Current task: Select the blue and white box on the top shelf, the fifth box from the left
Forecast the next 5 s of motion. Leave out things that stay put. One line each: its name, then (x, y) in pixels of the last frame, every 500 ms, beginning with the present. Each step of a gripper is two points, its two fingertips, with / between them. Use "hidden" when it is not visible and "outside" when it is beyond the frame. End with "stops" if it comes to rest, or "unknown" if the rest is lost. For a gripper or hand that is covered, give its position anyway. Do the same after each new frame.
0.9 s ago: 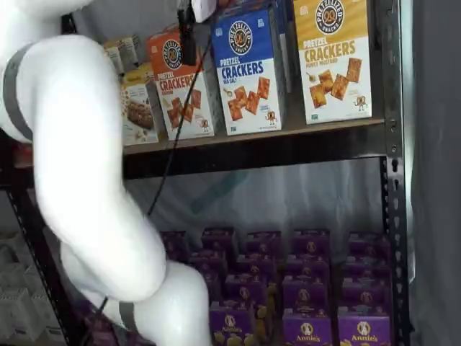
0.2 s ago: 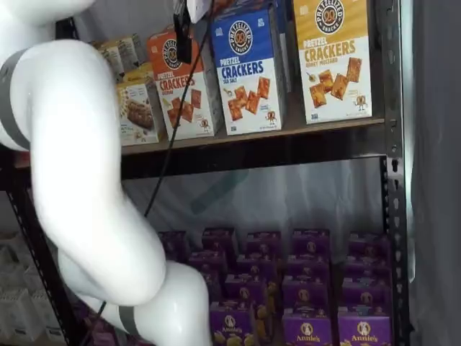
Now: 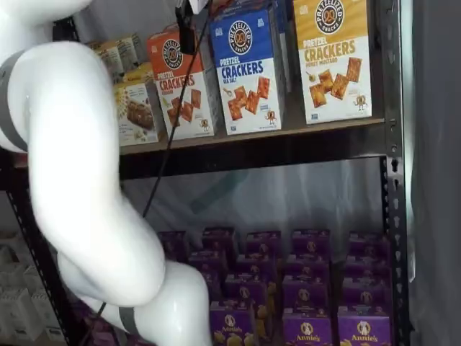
blue and white pretzel cracker box: (249, 71) (249, 71) (249, 71) (249, 71) (249, 71) (247, 72) (247, 72) (247, 72) (244, 75) (238, 81) (232, 86)
black two-finger gripper: (187, 53)/(194, 45) (200, 40)/(206, 34) (218, 38)/(224, 32) (226, 40)/(233, 35) (231, 43)/(237, 38) (232, 48)/(238, 43) (234, 52)/(239, 47) (234, 53)/(239, 48) (230, 56)/(235, 50) (223, 59)/(229, 53) (216, 63)/(223, 56)

